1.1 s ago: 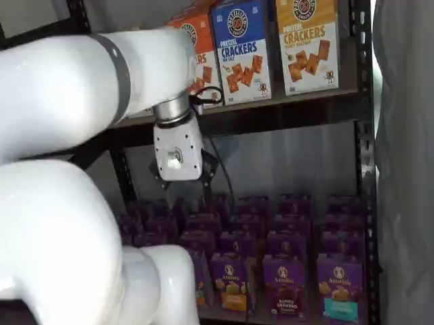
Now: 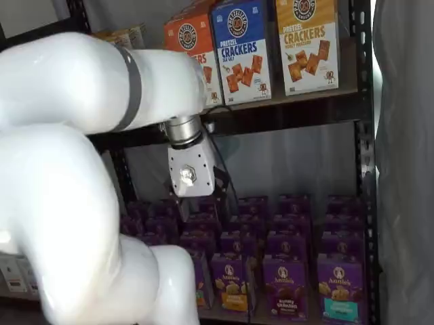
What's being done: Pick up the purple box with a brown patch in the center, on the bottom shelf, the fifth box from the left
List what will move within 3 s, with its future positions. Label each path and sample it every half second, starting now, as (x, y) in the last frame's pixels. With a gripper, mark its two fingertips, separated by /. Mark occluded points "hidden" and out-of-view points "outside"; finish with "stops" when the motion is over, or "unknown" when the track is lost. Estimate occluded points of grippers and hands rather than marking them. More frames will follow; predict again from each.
gripper: (188, 216)/(220, 215) (196, 232)/(227, 232) (206, 252)/(237, 253) (219, 266)/(248, 267) (226, 275)/(254, 275) (232, 279)/(260, 278) (238, 276)/(265, 276)

